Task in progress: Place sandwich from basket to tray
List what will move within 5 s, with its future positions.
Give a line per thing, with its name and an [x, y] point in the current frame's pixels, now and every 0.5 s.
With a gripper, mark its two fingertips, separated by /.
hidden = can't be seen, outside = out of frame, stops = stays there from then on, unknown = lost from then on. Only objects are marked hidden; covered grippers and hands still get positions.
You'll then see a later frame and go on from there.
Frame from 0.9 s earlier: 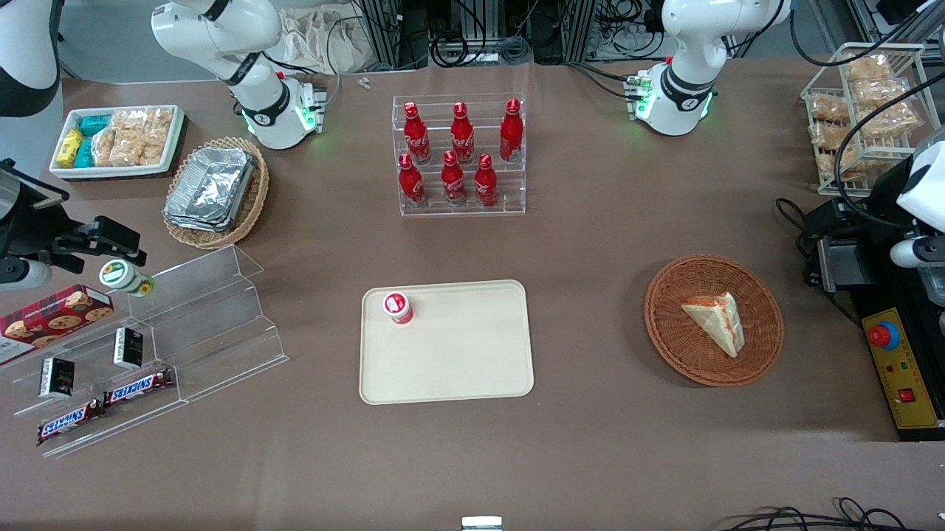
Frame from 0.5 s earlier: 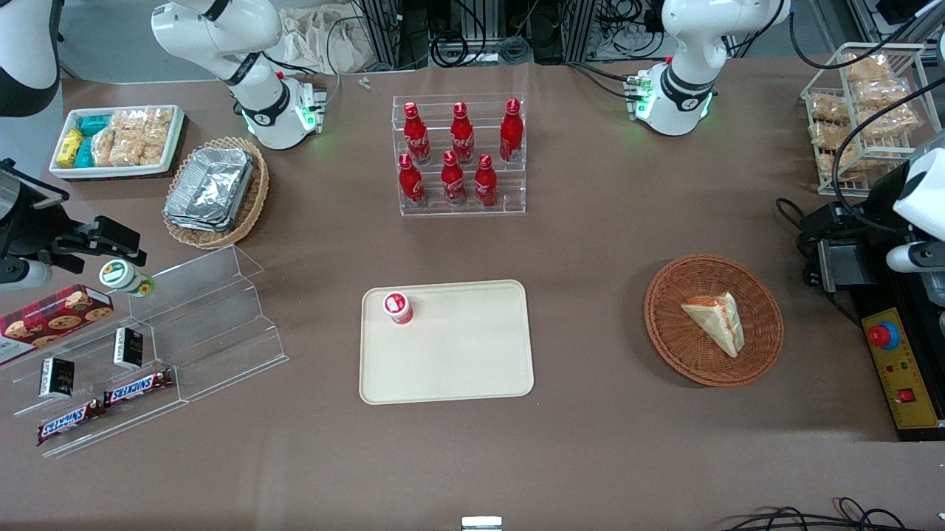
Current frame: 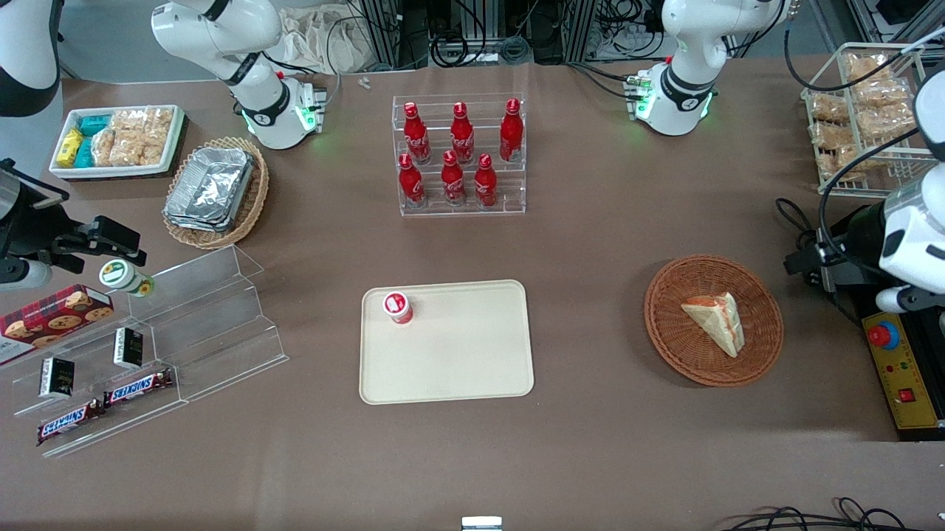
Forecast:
triangular sandwich: [718, 320] [718, 320] [718, 320] [718, 320] [718, 320] [718, 321] [723, 319] [735, 291] [666, 277] hidden hidden
gripper: [787, 273]/[838, 257] [756, 323]/[791, 296] [718, 345]/[747, 316] [711, 337]/[739, 308] [711, 334]/[739, 306] [708, 330]/[730, 308] [717, 321]/[724, 314] [750, 287]/[757, 282] [644, 269]/[653, 267] [538, 326]/[546, 326] [507, 331]/[514, 331]

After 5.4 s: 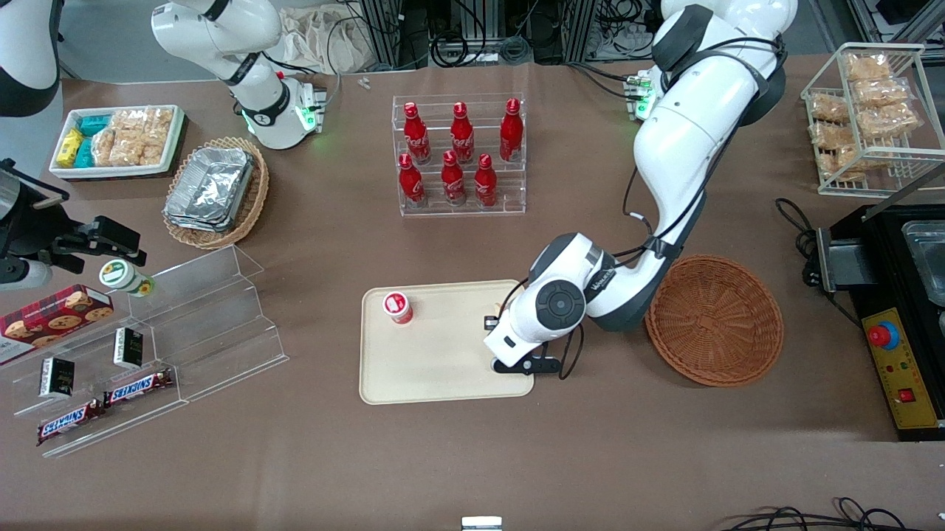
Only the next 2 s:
gripper: [504, 329]/[511, 329] [493, 333]/[525, 333] [542, 366]/[588, 359] [681, 360]/[730, 341] [728, 274]/[776, 252]

